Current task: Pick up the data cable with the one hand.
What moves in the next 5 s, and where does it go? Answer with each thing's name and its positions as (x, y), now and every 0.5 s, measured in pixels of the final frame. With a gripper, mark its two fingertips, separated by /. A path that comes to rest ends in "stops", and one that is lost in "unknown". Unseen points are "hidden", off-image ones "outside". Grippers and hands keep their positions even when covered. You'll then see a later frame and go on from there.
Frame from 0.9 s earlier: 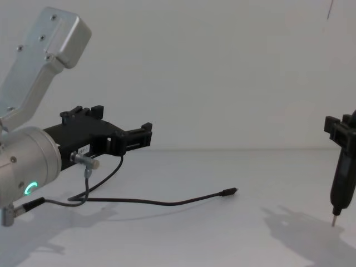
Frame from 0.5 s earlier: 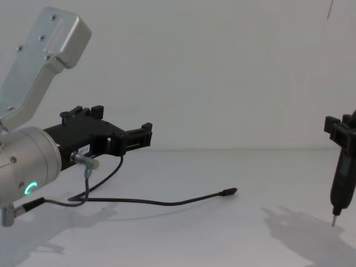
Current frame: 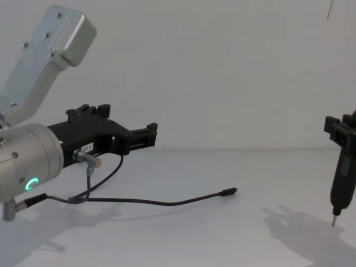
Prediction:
black data cable: (141, 195) (141, 195) (141, 195) (141, 195) (141, 195) (141, 195) (141, 195) (141, 191) (140, 183) (139, 175) (135, 170)
left gripper: (105, 111)/(152, 132) (131, 118)/(171, 145) (151, 138)/(183, 169) (162, 163)/(189, 196) (166, 169)/(194, 197) (172, 176)/(200, 202) (177, 186)/(199, 206) (178, 185)/(195, 200) (178, 176)/(189, 187) (178, 168)/(184, 174) (174, 160)/(177, 165)

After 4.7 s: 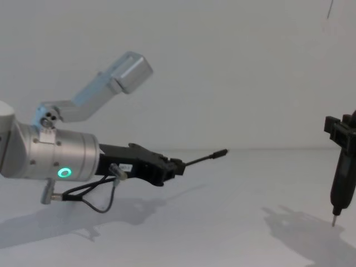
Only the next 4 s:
black data cable: (139, 172) (133, 169) (128, 165) (122, 161) stops
black voltage tester pen: (347, 165) (347, 161) (347, 157) (347, 153) (329, 114) (306, 92) (285, 79) (269, 64) (260, 59)
left gripper: (178, 164)/(181, 169) (171, 157)/(174, 162) (164, 150)/(167, 156) (157, 142)/(160, 149) stops
right gripper: (330, 124)/(348, 121) (331, 120)/(348, 118) (331, 117)/(349, 114) (332, 113)/(349, 111) (316, 72)/(334, 72) (294, 50)/(312, 51) (273, 36)/(292, 38) (257, 21)/(275, 23) (248, 17)/(266, 19)

